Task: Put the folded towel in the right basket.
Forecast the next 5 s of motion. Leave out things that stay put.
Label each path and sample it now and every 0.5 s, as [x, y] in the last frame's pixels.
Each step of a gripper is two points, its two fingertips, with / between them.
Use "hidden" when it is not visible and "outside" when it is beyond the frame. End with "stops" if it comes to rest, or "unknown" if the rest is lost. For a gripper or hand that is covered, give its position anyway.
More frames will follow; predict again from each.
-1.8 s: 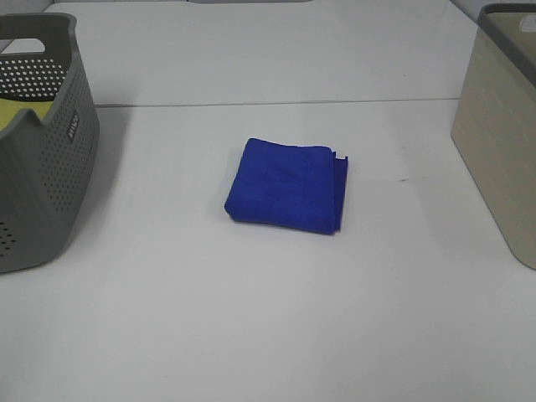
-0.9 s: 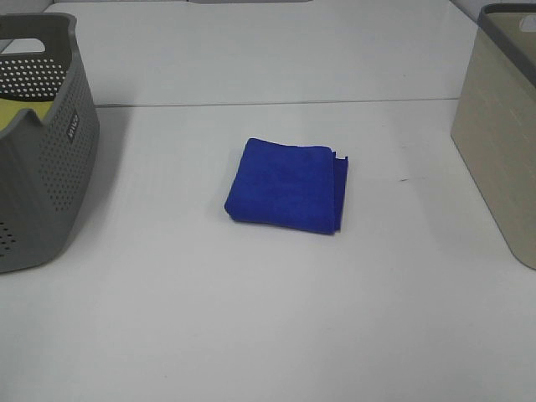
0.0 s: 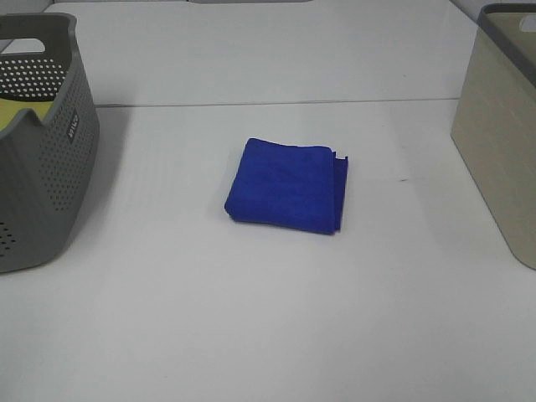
black robot gripper: outside outside outside outside outside outside outside [388, 21]/[434, 69] [348, 103]/[396, 131] [321, 174]/[369, 195] [315, 188]/[360, 211]

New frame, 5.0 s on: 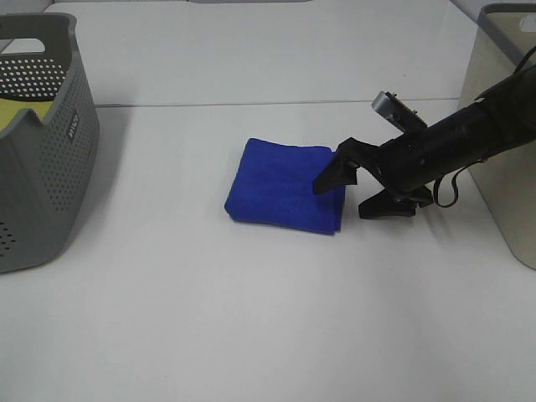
folded blue towel: [286, 186] [270, 183] [234, 171] [231, 171] [229, 171] [255, 131] [335, 8] hidden hidden [533, 49] hidden
black robot gripper: [315, 188]/[360, 211] [259, 189]/[310, 209] [195, 190]/[243, 208] [203, 176]/[243, 203] [210, 162]/[243, 199] [215, 152]/[243, 196] outside outside outside outside outside

